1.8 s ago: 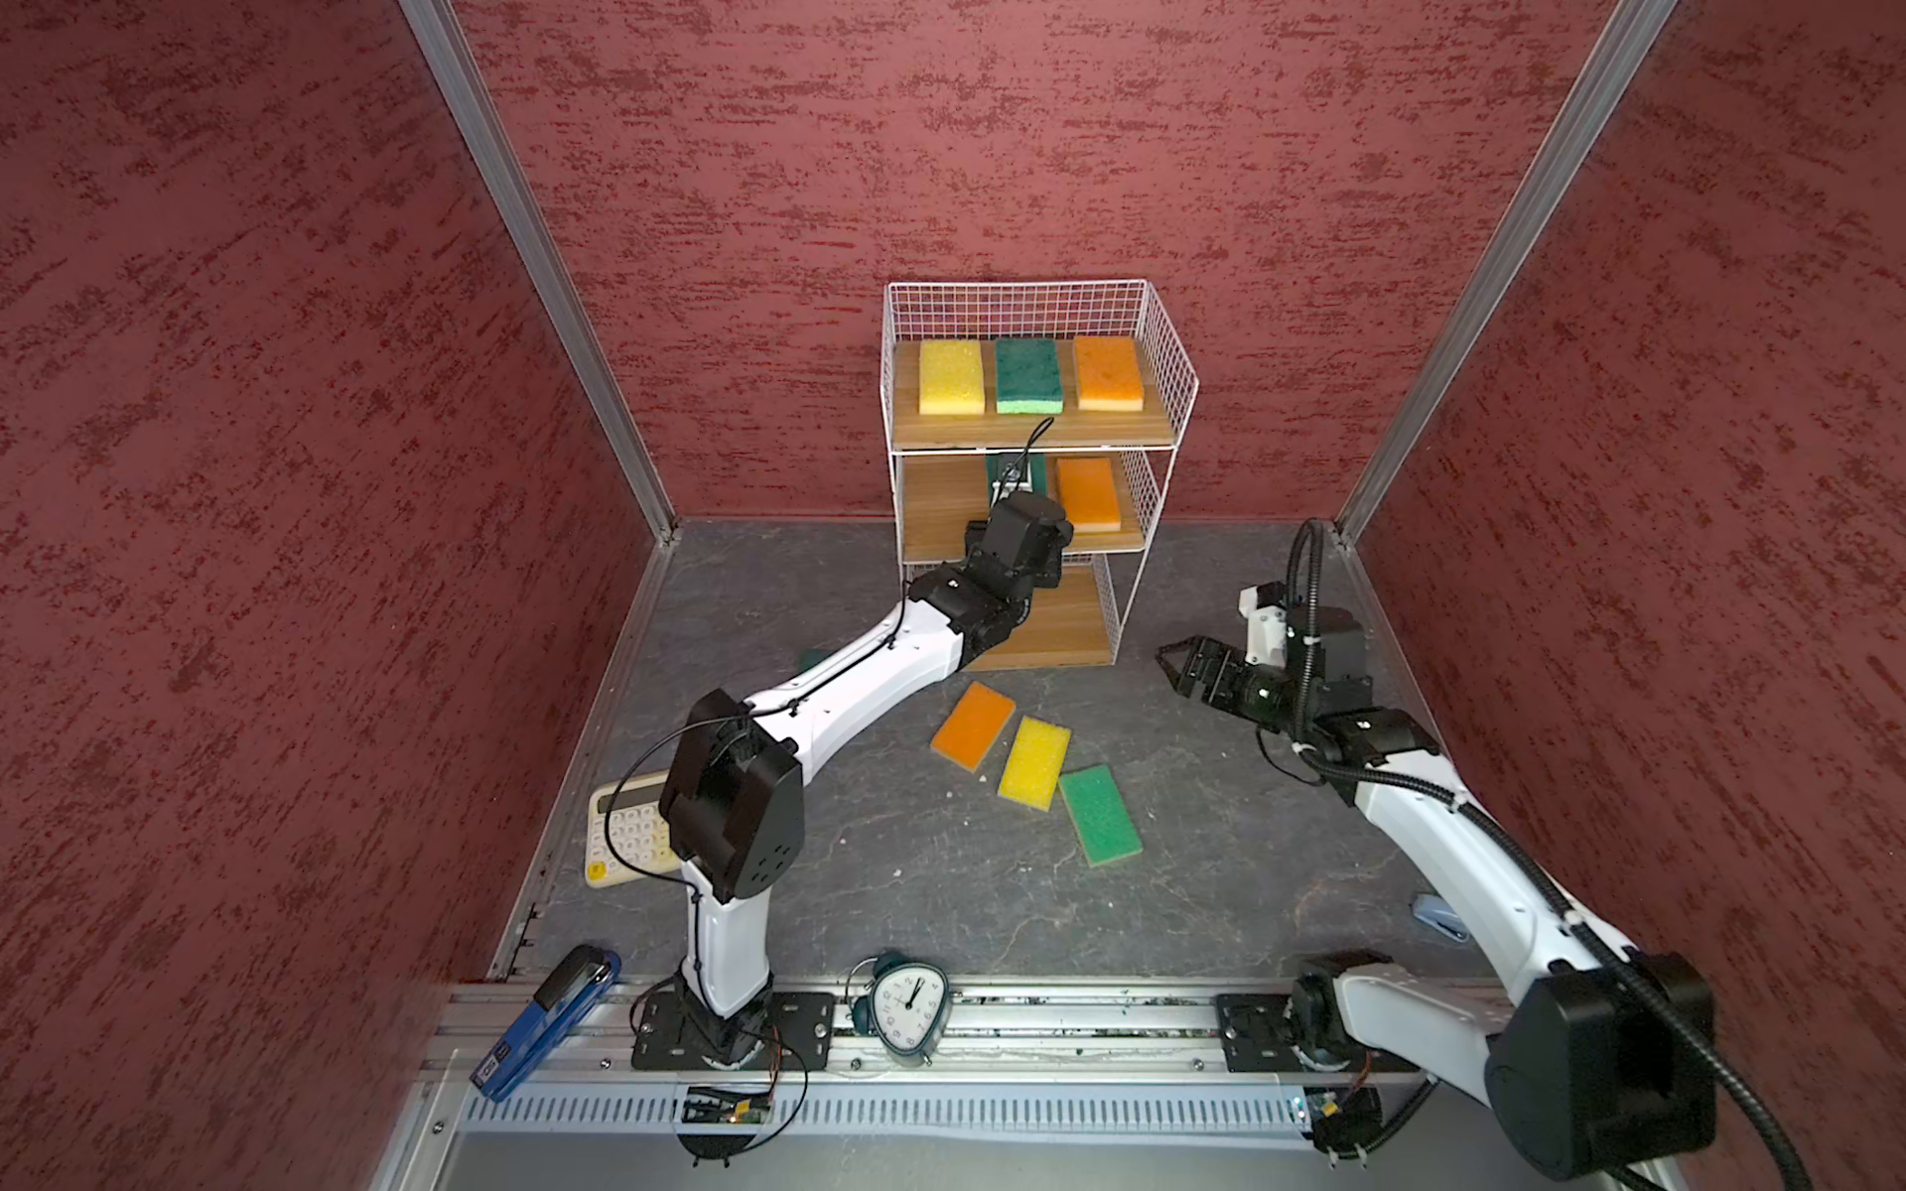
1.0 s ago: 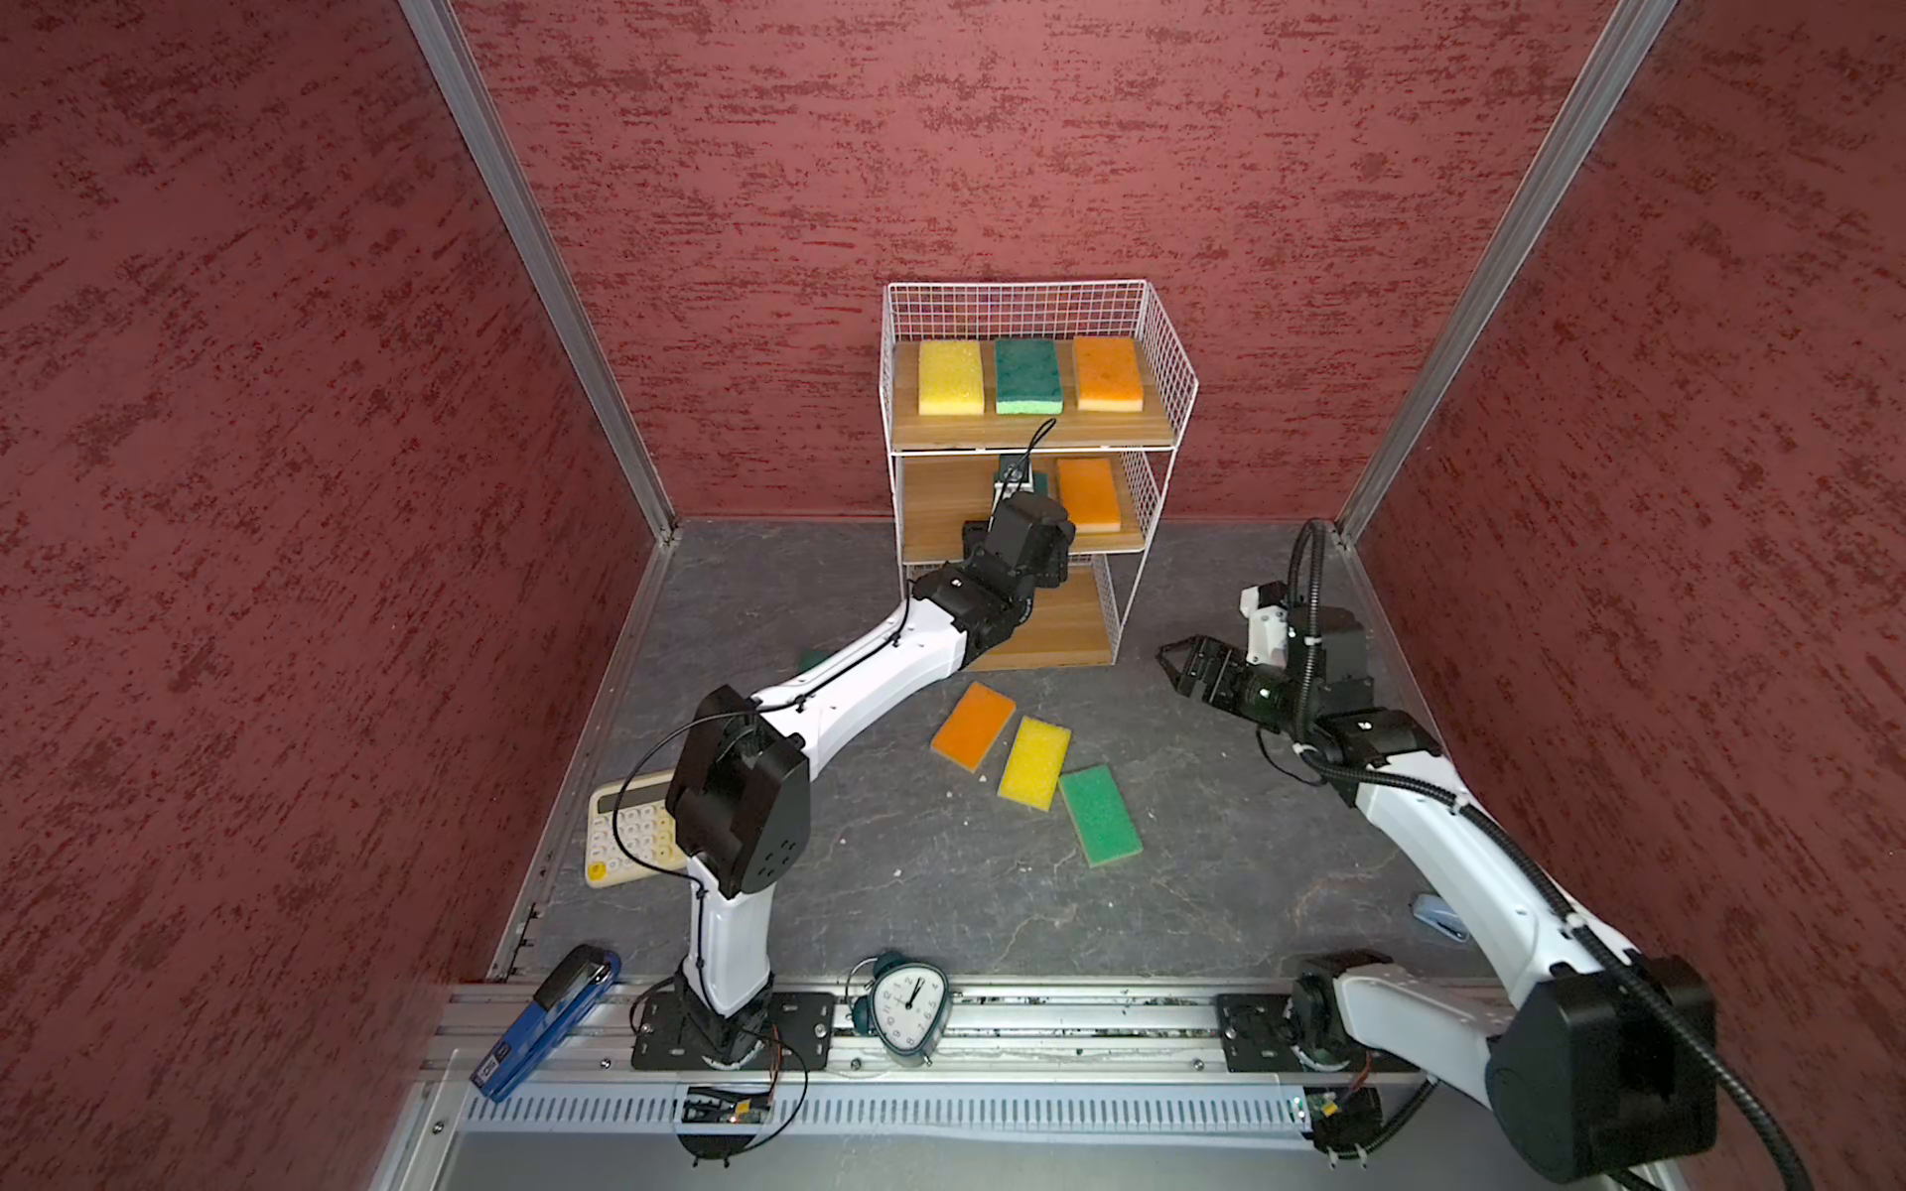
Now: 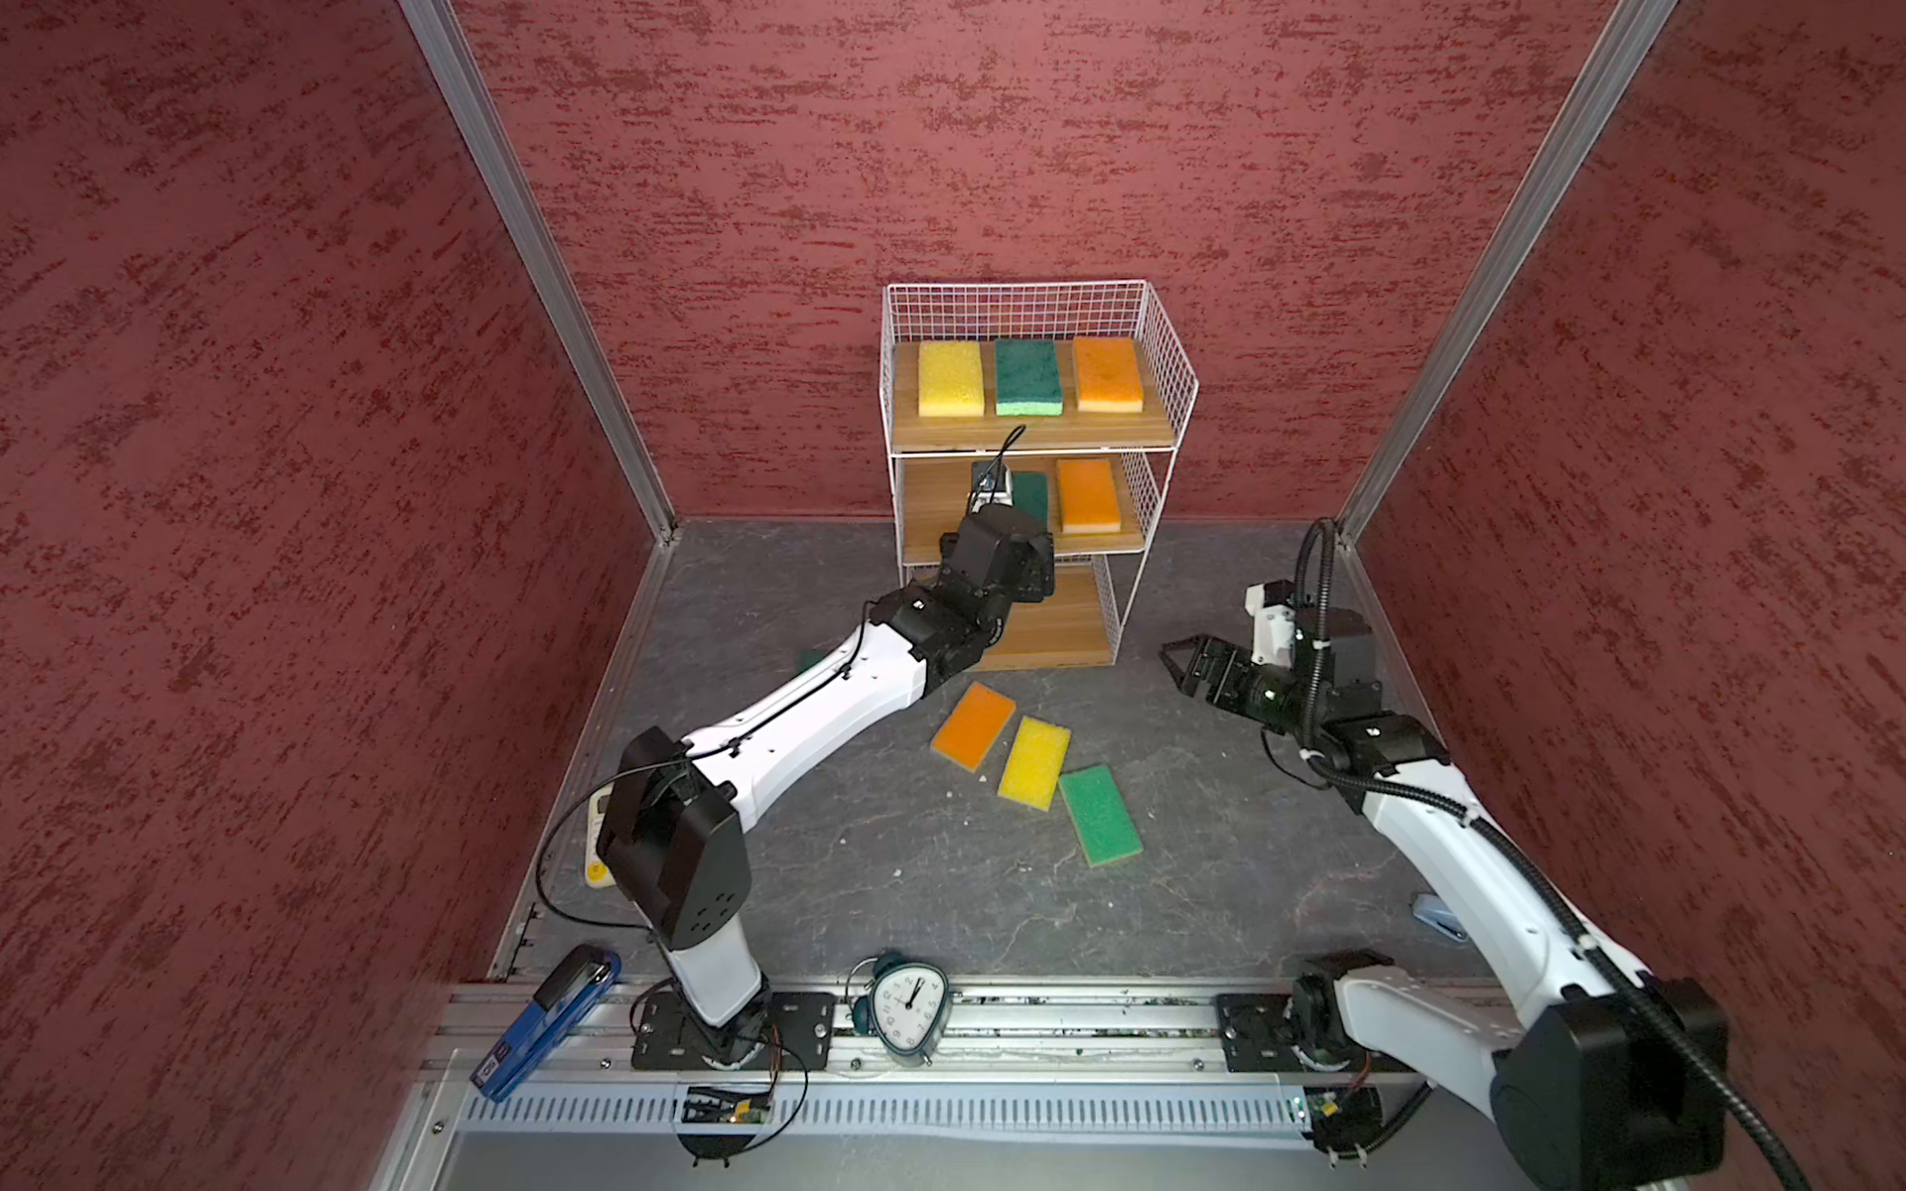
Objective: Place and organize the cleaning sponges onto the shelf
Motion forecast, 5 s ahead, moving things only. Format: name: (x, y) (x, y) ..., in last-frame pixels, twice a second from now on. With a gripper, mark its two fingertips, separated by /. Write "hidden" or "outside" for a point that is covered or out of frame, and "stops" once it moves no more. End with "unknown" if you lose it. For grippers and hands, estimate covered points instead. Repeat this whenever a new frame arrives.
robot's left gripper: (980, 535)/(1040, 536) (988, 562)/(1026, 561) (1007, 552)/(1028, 550) (1018, 555)/(1030, 554) (1024, 545)/(1036, 544) stops

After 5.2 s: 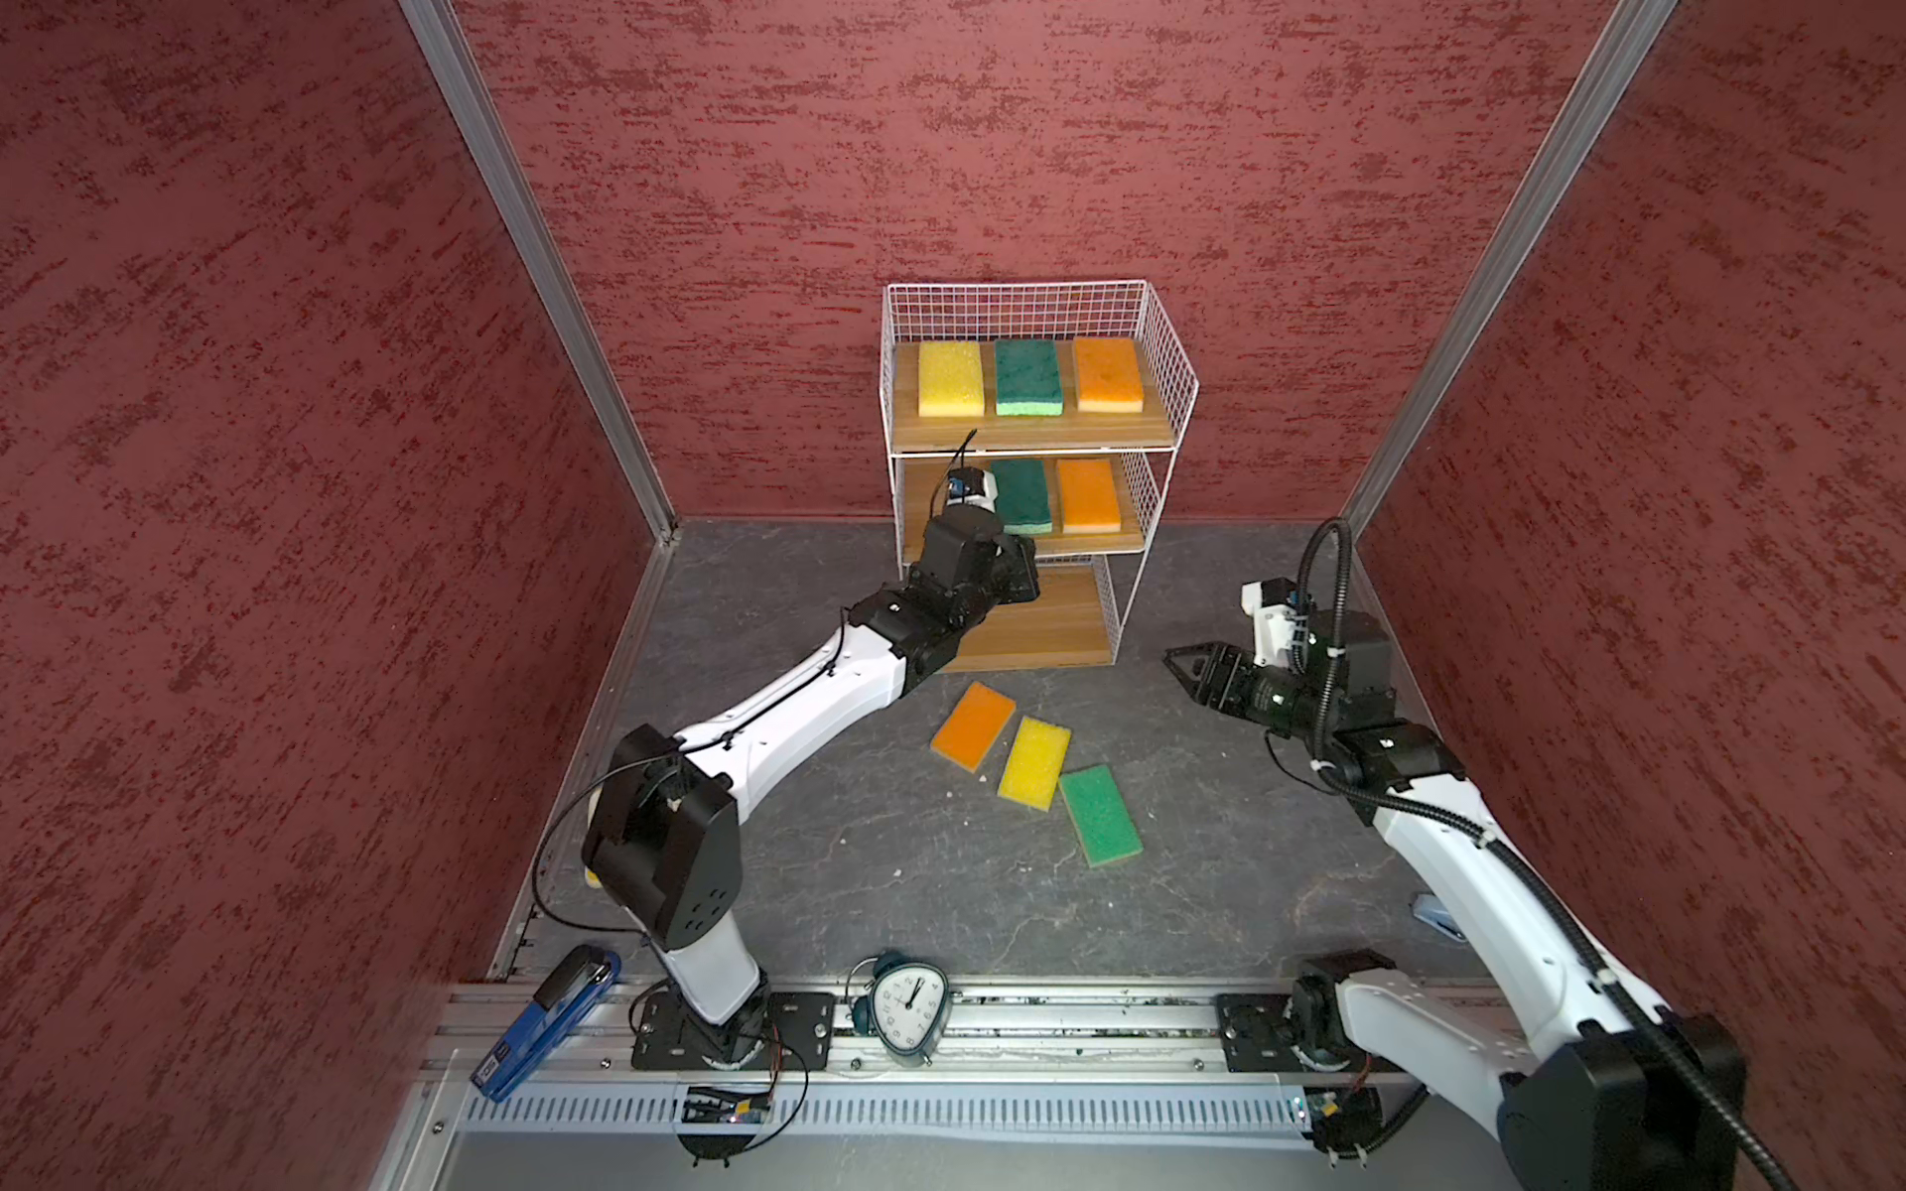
robot's left gripper: (1014, 546)/(1032, 543) (936, 591)/(973, 585) (862, 659)/(906, 647) (843, 724)/(889, 711) (892, 768)/(941, 763) (968, 789)/(1019, 803) (1000, 783)/(1054, 805) stops
robot's right gripper: (1166, 654)/(1194, 664) (1163, 655)/(1193, 667) (1150, 677)/(1183, 690) (1133, 710)/(1171, 724) (1125, 740)/(1166, 754) (1129, 754)/(1176, 768) stops

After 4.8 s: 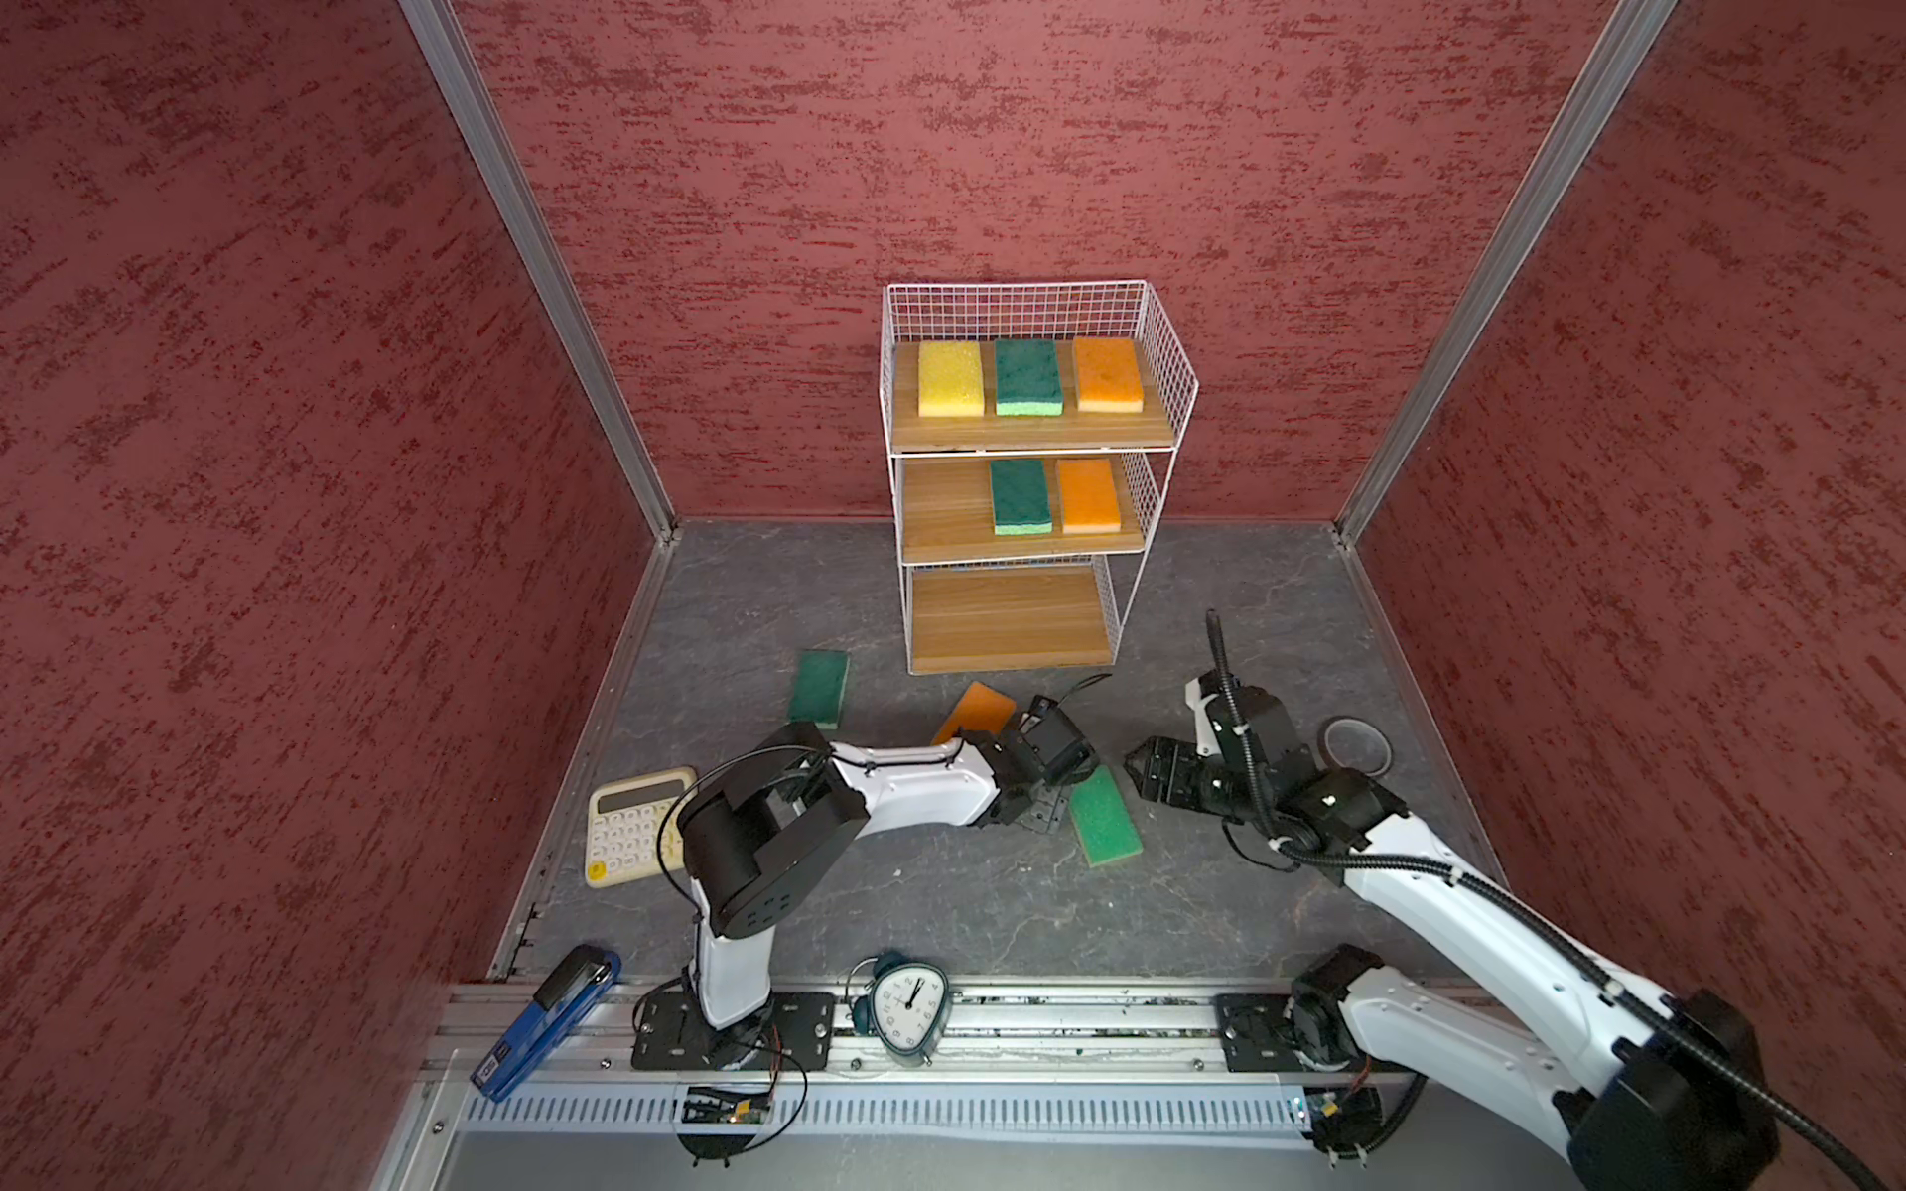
yellow sponge: hidden hidden hidden (1023, 729) (997, 677) (959, 610) (957, 556) (962, 518) (959, 504) stops
robot's left gripper: (996, 781)/(1050, 803) (1001, 783)/(1046, 799) (1000, 786)/(1036, 798) (993, 765)/(1031, 776) (960, 716)/(1001, 723) (926, 657)/(971, 660) (933, 601)/(978, 600) (938, 570)/(984, 568) (940, 558)/(987, 554) (934, 549)/(981, 541) (929, 549)/(975, 539)
robot's right gripper: (1125, 762)/(1178, 774) (1127, 763)/(1181, 774) (1135, 757)/(1189, 768) (1136, 758)/(1190, 769) (1135, 749)/(1189, 760) (1132, 743)/(1187, 752) (1129, 744)/(1185, 751) (1129, 735)/(1186, 739) stops

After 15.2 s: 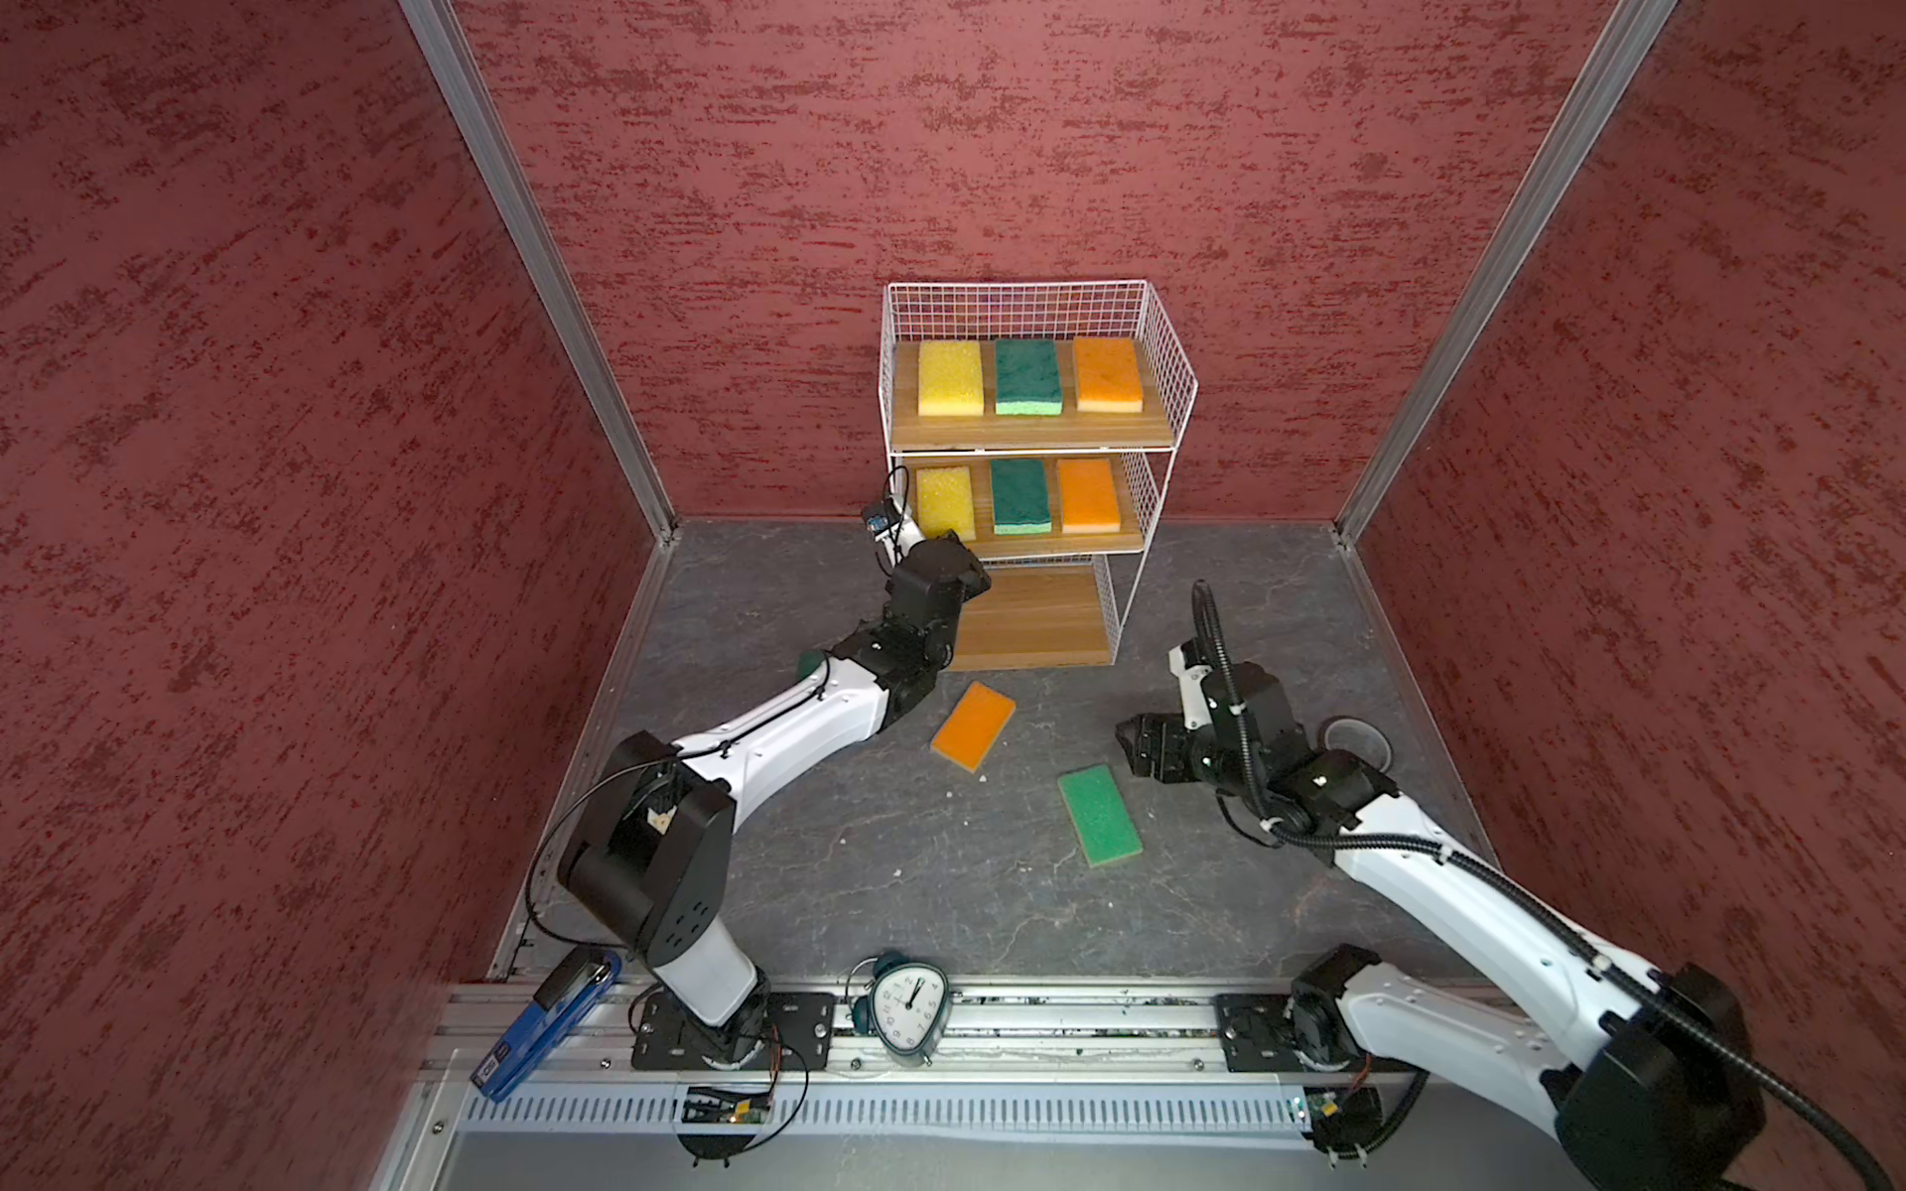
robot's left gripper: (943, 539)/(953, 533) (933, 537)/(944, 530) (938, 533)/(948, 526) (938, 546)/(952, 538) (898, 568)/(925, 557) (798, 635)/(833, 620) (784, 703)/(825, 689) (793, 729)/(838, 712) (803, 750)/(850, 732) stops
robot's right gripper: (1117, 731)/(1174, 729) (1115, 734)/(1172, 732) (1114, 735)/(1171, 733) (1113, 733)/(1170, 731) (1114, 730)/(1172, 730) (1113, 724)/(1171, 729) (1093, 743)/(1151, 751) (1086, 798)/(1148, 800) (1086, 842)/(1151, 836) stops

